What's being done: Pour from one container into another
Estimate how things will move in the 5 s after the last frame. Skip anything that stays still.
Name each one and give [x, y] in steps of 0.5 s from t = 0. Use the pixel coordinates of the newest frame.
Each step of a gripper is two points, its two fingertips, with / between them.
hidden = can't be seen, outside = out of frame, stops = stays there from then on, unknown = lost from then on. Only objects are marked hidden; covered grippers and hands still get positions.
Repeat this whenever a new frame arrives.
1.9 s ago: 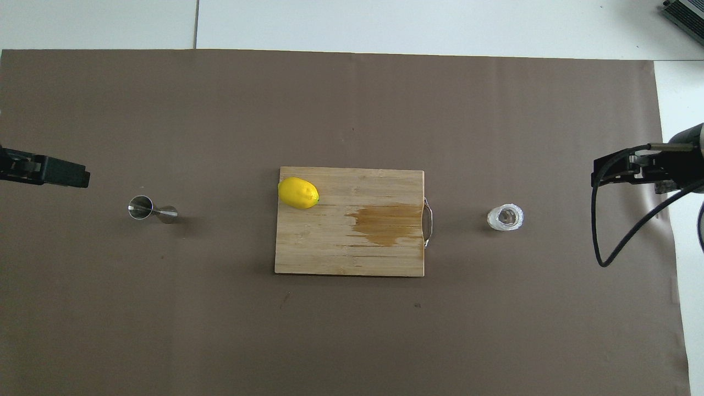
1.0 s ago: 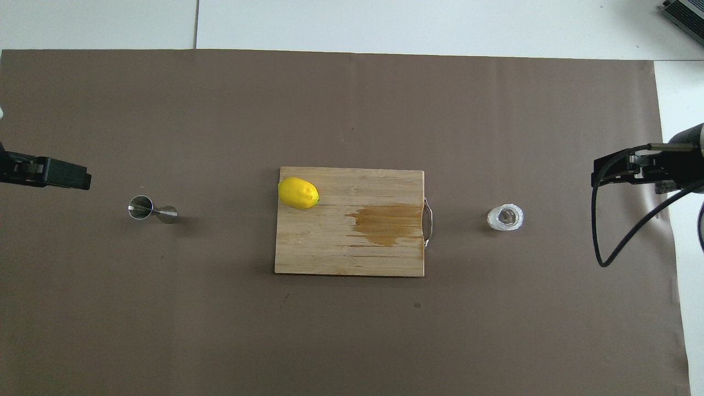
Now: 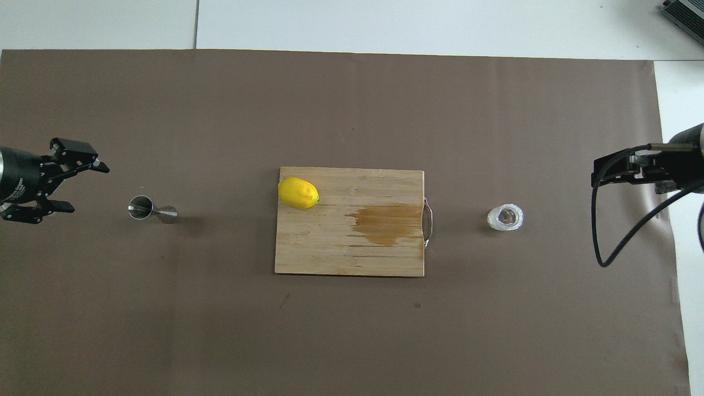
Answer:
robot's left gripper: [98, 165]/[64, 202] [121, 167]/[107, 210] [131, 173]/[122, 216] [141, 176]/[132, 218] [143, 178]/[135, 220] [145, 180]/[138, 221] [147, 183]/[140, 219] [152, 184]/[145, 218] [150, 185]/[144, 215] [150, 190]/[146, 210] [147, 187]/[144, 203]

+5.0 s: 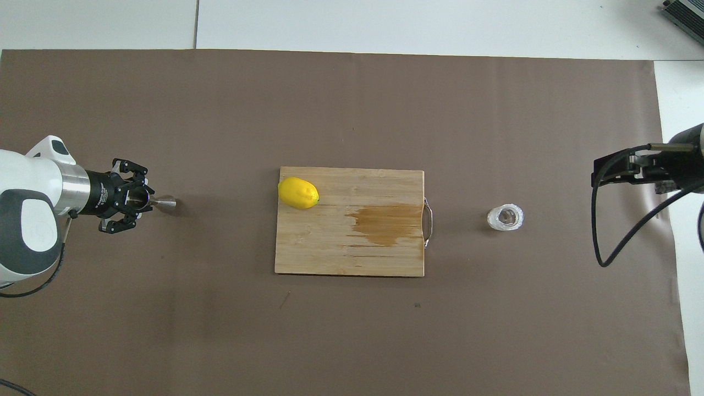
steel jigger: [151, 200] [146, 187] [194, 186] [251, 193] [299, 205] [332, 206] hidden hidden hidden hidden hidden
robot's left gripper: [147, 187]/[144, 203] [145, 174]/[141, 191] [195, 171]/[192, 188] [253, 178]/[250, 196] [299, 190]/[297, 209] [338, 188]/[337, 205] [366, 200]/[366, 216] [378, 199]/[377, 216] stops

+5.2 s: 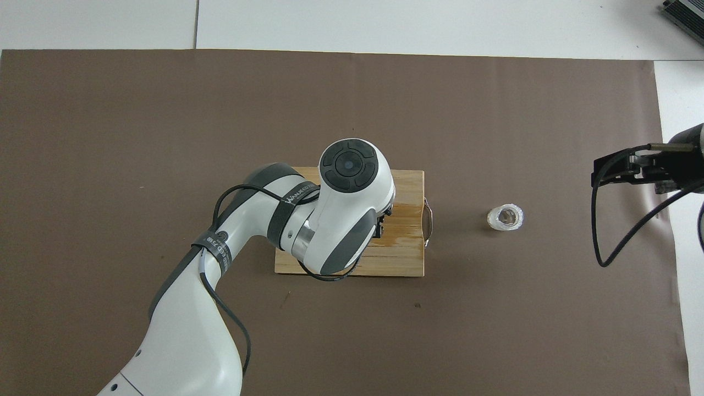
robot's left gripper: [377, 196]/[377, 212] [377, 182]/[376, 224] [370, 186]/[366, 228] [345, 176]/[333, 222] [313, 159]/[290, 202] [266, 140]/[230, 180] [202, 134]/[155, 166] [167, 142]/[111, 156] [128, 152]/[70, 151] [103, 164]/[42, 153] [104, 164]/[44, 153]
robot's right gripper: [656, 186]/[596, 180] [656, 186]/[596, 180] [657, 186]/[596, 180] [651, 188]/[597, 200] [619, 193]/[587, 229] [595, 199]/[577, 239] [560, 204]/[554, 244] [539, 202]/[536, 241] [527, 201]/[524, 239] [513, 203]/[509, 240] [506, 201]/[504, 238]

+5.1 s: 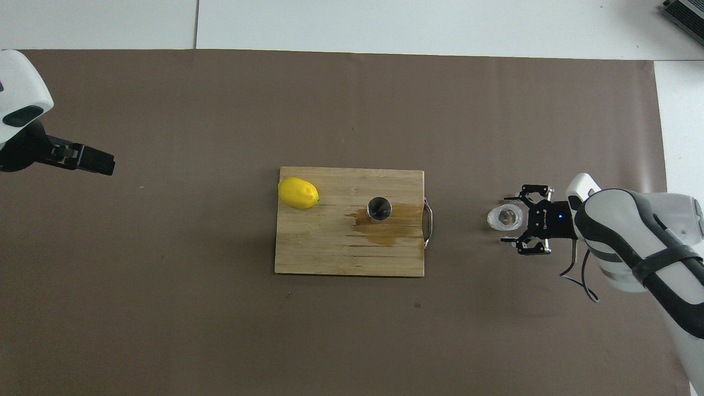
robot's right gripper: [505, 201]/[503, 238] [503, 200]/[501, 237] [502, 198]/[501, 236] [497, 200]/[497, 236] [497, 200]/[497, 235] [499, 201]/[500, 237] [505, 204]/[507, 241] [502, 206]/[504, 243] [498, 215]/[499, 234] [496, 215]/[497, 233] [487, 214]/[488, 235]

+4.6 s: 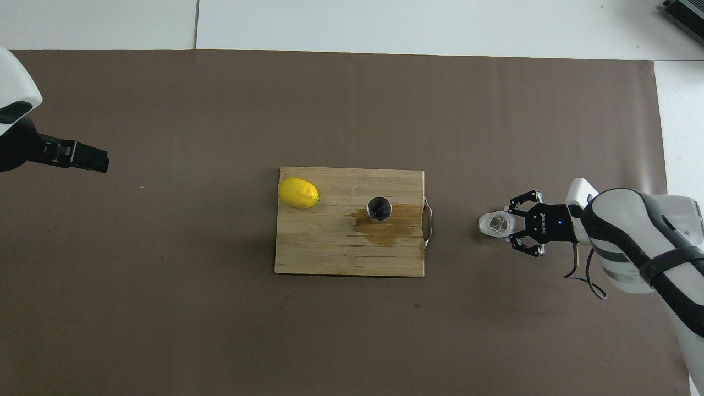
small clear glass: [496, 224] [491, 224] [488, 224] [488, 224] [481, 219] [456, 207] [435, 199] [421, 201] [408, 204] [403, 205] [398, 205]
robot's right gripper: [494, 214]/[495, 233] [487, 213]/[488, 235] [485, 211]/[487, 237] [483, 213]/[484, 235] [481, 208]/[481, 228] [452, 196]/[452, 218] [432, 190]/[430, 212] [426, 189]/[425, 212] [410, 195]/[410, 218] [409, 192]/[410, 215] [407, 190]/[408, 213]

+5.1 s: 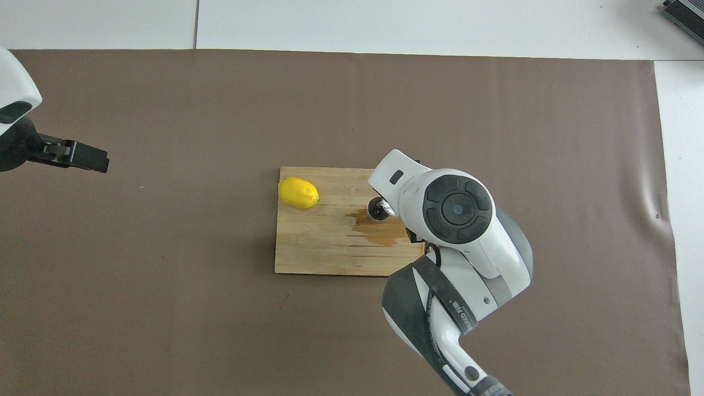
small clear glass: [396, 205] hidden hidden hidden [406, 200] [408, 198] [408, 197] [406, 199] [406, 199] [408, 199] [412, 197]

